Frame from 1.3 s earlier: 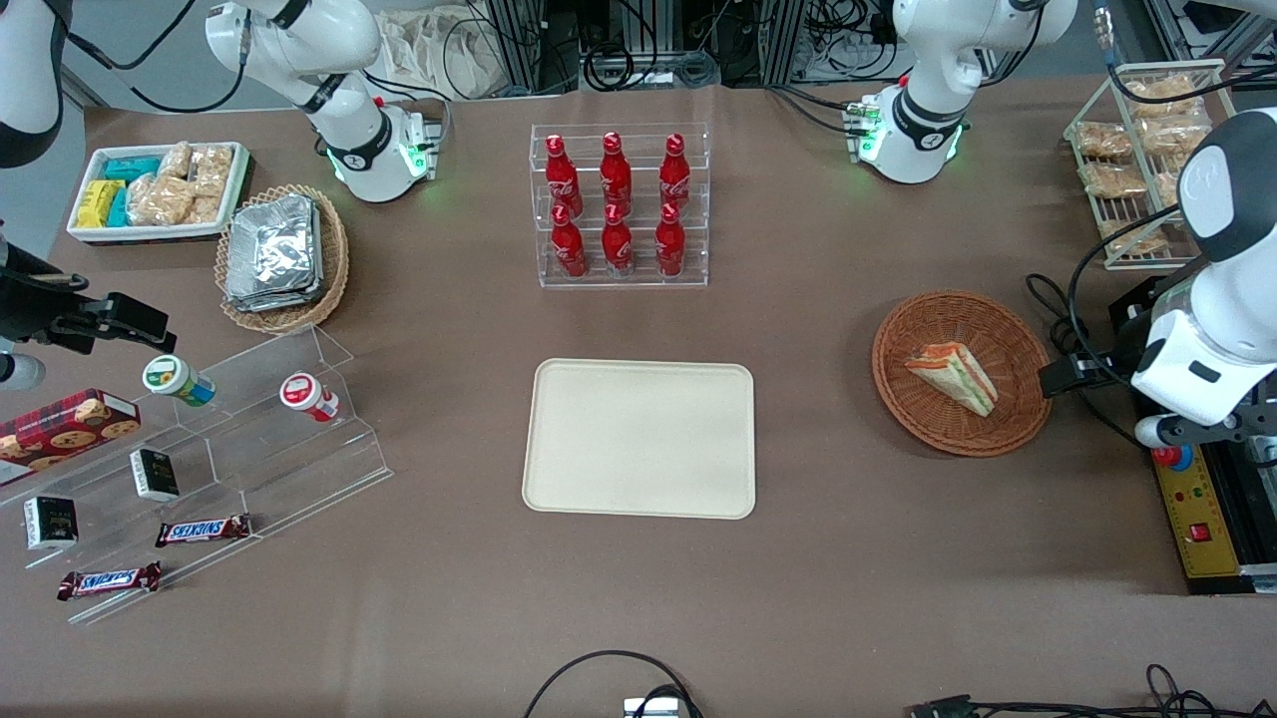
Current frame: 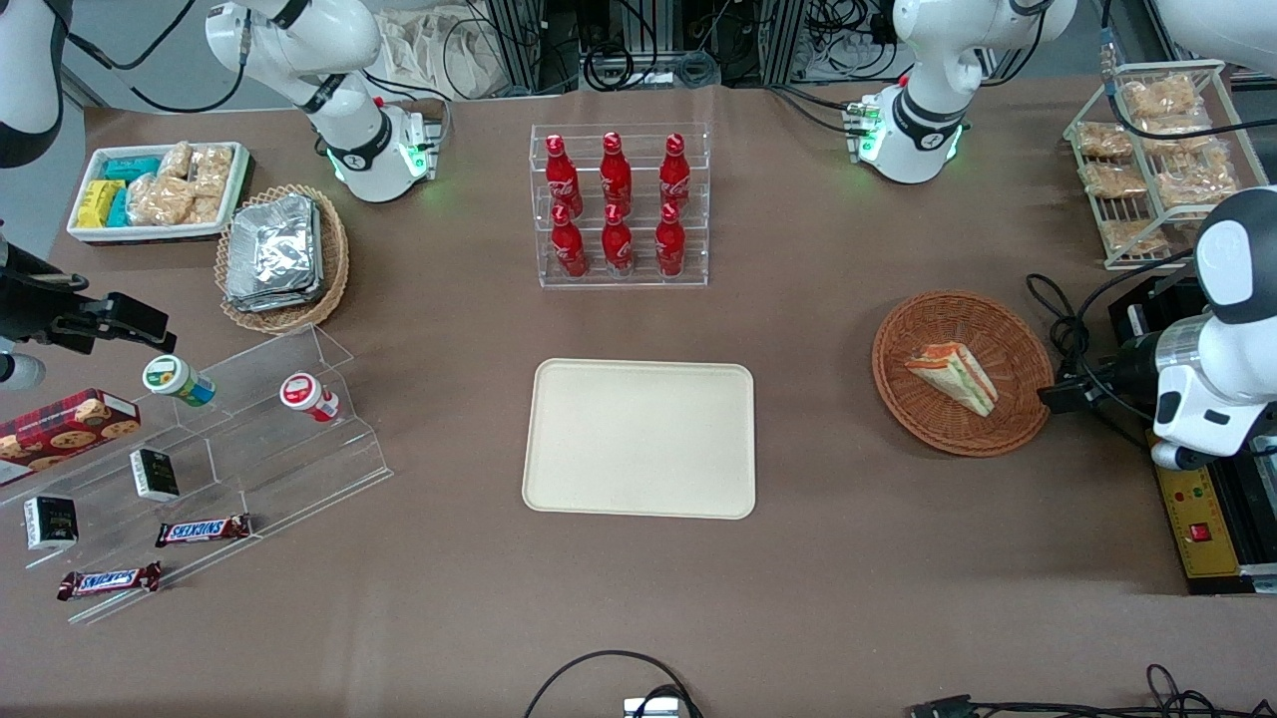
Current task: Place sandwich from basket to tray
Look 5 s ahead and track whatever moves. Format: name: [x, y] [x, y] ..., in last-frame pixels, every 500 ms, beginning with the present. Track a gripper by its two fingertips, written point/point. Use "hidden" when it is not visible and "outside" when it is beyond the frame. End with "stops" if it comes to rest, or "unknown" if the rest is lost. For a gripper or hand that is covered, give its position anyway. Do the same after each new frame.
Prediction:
wrapped triangular sandwich: [954, 375] [954, 375] [954, 375] [954, 375] [956, 376] [980, 377] [1035, 373] hidden hidden hidden hidden
gripper: [1043, 395]/[1099, 364] [996, 406]/[1036, 362] [954, 391]/[987, 351] [946, 384]/[977, 344] [940, 380]/[967, 347] [963, 380]/[973, 367] [1032, 365]/[1043, 358] [899, 406]/[913, 405] [749, 446]/[761, 447] [719, 433]/[729, 434] [708, 432]/[726, 433]

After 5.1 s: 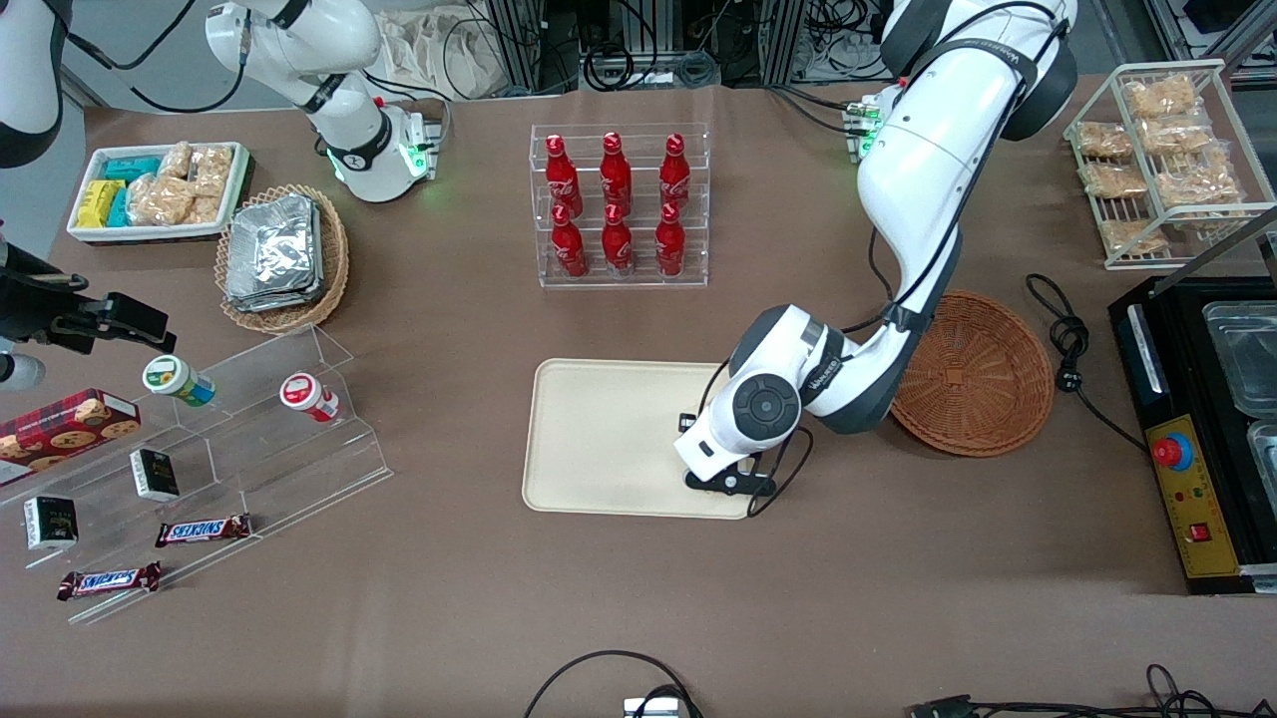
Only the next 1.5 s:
gripper: [705, 432]/[731, 434] [702, 426]/[758, 428] [799, 412]/[860, 404] [942, 402]/[1007, 383]

